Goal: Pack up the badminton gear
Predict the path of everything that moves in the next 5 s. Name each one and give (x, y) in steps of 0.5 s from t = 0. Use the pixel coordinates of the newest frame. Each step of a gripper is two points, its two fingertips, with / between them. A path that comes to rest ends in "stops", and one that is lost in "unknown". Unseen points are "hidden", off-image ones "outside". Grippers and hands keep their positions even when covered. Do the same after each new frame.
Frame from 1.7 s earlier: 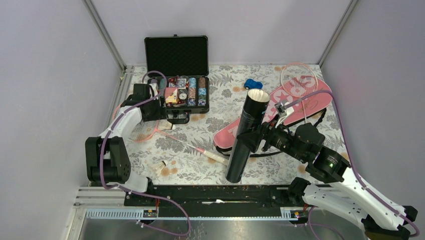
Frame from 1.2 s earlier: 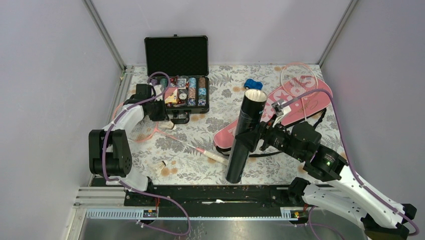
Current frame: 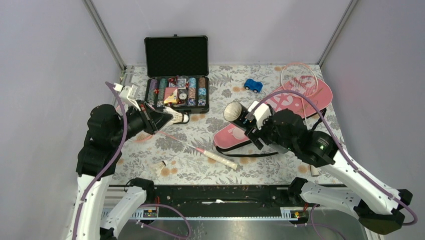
black shuttlecock tube: (257, 129) (253, 133) (253, 133) (256, 134) (254, 135) (249, 140) (247, 143) (249, 143) (251, 142) (248, 143) (246, 141)
white shuttlecock: (176, 116) (198, 119) (218, 118) (227, 115) (227, 118) (229, 123) (230, 125) (229, 127) (226, 129) hidden (227, 129)
robot's left gripper: (173, 114)/(173, 114) (193, 117)/(193, 117) (214, 116)/(215, 116) (226, 117)/(227, 118) (223, 118)/(230, 123) (192, 113)/(204, 120) (208, 113)/(221, 122) (212, 115)/(225, 123) (216, 121)/(227, 129) (218, 125)/(230, 134) (203, 119)/(218, 129)
robot's right gripper: (249, 134)/(260, 119) (244, 139)/(254, 123) (244, 139)/(254, 124) (245, 139)/(255, 123) (242, 142)/(251, 126) (241, 147)/(248, 130) (239, 150)/(246, 133) (244, 152)/(250, 135) (244, 150)/(250, 133) (242, 153)/(247, 135) (239, 149)/(246, 131)

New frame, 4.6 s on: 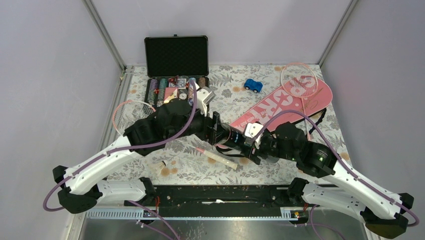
white shuttlecock: (158, 166) (158, 166) (158, 166) (158, 166) (158, 166) (159, 166) (162, 161) (170, 146) (182, 125) (203, 125) (213, 125)
robot's left gripper: (217, 124)/(230, 133) (196, 116)/(212, 126) (164, 134)/(185, 130) (152, 160)/(165, 149) (146, 163)/(157, 150) (148, 169)/(157, 157) (156, 158)/(156, 157) (164, 141)/(164, 141) (178, 123)/(178, 123) (199, 121)/(200, 121) (211, 123)/(211, 123)

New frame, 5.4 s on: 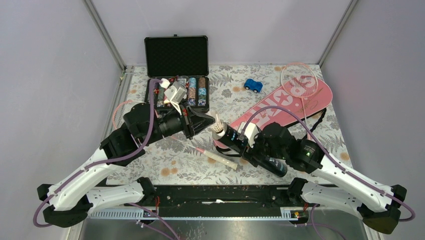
black shuttlecock tube: (250, 150) (248, 149) (247, 149) (245, 148) (244, 147) (249, 143) (266, 136) (288, 132) (296, 131) (298, 131) (291, 136)
white shuttlecock: (217, 125) (216, 125) (217, 127) (217, 130) (217, 133) (229, 122) (257, 108) (290, 102) (302, 102) (305, 104) (293, 108)
robot's left gripper: (215, 119)/(215, 119) (214, 121)/(215, 121) (223, 129)/(223, 130) (223, 133)/(223, 133) (216, 131)/(222, 135) (202, 127)/(210, 132) (196, 126)/(210, 127) (226, 123)/(235, 124) (231, 130)/(237, 130) (233, 133)/(233, 133) (229, 126)/(229, 126)
robot's right gripper: (242, 156)/(248, 141) (239, 156)/(247, 141) (236, 155)/(243, 140) (235, 156)/(240, 140) (236, 156)/(241, 139) (238, 153)/(245, 137) (257, 139)/(270, 127) (278, 134)/(293, 124) (283, 134)/(300, 124) (286, 135)/(303, 124) (280, 139)/(295, 128)

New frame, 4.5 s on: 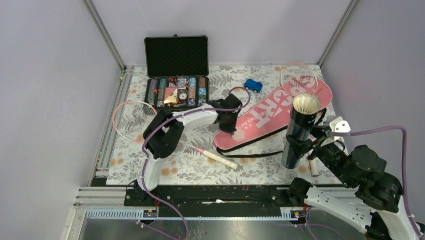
black shuttlecock tube: (299, 131) (292, 135) (272, 145) (258, 152) (253, 154) (252, 152) (251, 152) (251, 154) (250, 155) stops
white shuttlecock: (306, 104) (294, 107) (261, 123) (233, 137) hidden hidden hidden hidden hidden hidden hidden
translucent tube lid: (238, 135) (236, 129) (220, 130) (210, 135) (212, 141) (219, 143) (221, 144) (219, 145) (216, 145) (213, 145) (211, 143)
robot's left gripper: (233, 133)/(233, 133) (229, 126)/(230, 126) (213, 131)/(213, 131) (201, 133)/(201, 133) (211, 140)/(211, 140) (214, 140)/(214, 140) (215, 141)/(216, 142) (214, 143)/(214, 143) (212, 143)/(212, 143) (209, 143)/(211, 143) (207, 142)/(210, 143)
robot's right gripper: (286, 134)/(303, 124) (280, 138)/(296, 128) (262, 152)/(273, 139) (249, 160)/(256, 144) (244, 161)/(249, 145) (244, 161)/(248, 144) (243, 161)/(248, 144) (244, 162)/(248, 146) (243, 163)/(247, 146) (241, 164)/(245, 147) (239, 164)/(242, 148)

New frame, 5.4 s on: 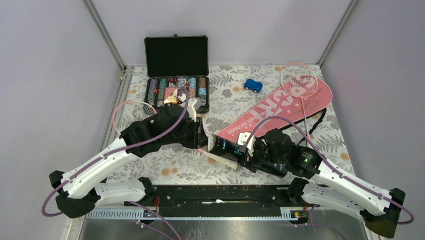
black shuttlecock tube: (248, 155) (246, 155) (246, 155) (246, 154) (245, 154) (243, 153) (241, 149) (238, 127) (231, 100) (224, 81) (221, 86)
translucent tube lid: (211, 143) (209, 143) (209, 142) (210, 142) (212, 140) (214, 138) (216, 130) (219, 87) hidden hidden hidden
robot's left gripper: (206, 142)/(210, 142) (206, 139)/(210, 139) (209, 140)/(212, 141) (211, 140)/(214, 140) (210, 142)/(213, 143) (213, 144)/(215, 144) (188, 129)/(199, 133) (173, 128)/(193, 132) (163, 127)/(185, 135) stops
robot's right gripper: (238, 163)/(241, 147) (238, 163)/(241, 147) (237, 163)/(241, 147) (238, 163)/(241, 147) (237, 166)/(240, 149) (237, 166)/(239, 149) (235, 158)/(241, 142) (227, 123)/(238, 114) (219, 81)/(231, 82) (217, 70)/(228, 74) (220, 82)/(231, 86)

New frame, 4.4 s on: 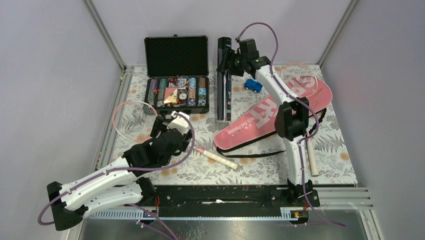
black shuttlecock tube: (224, 80) (222, 85) (219, 91) (217, 95) stops
pink badminton racket: (304, 109) (304, 109) (304, 109) (304, 109) (304, 109) (304, 109) (303, 109) (302, 109) (290, 104) (277, 101) (267, 101)
robot's left gripper: (162, 125)/(183, 134) (163, 125)/(183, 135) (157, 125)/(177, 133) (149, 125)/(172, 129) (149, 126)/(172, 131) (153, 127)/(175, 133) (158, 127)/(180, 135) (161, 127)/(182, 135) (166, 129)/(187, 136) (193, 138)/(211, 146) (228, 145)/(243, 153)
robot's right gripper: (218, 70)/(229, 73) (219, 80)/(230, 85) (229, 85)/(243, 88) (259, 104)/(276, 106) (295, 104)/(312, 106) (303, 115)/(317, 116) (302, 117)/(311, 117) (303, 117)/(303, 117) (294, 105)/(294, 105) (273, 112)/(273, 112) (261, 113)/(261, 113)

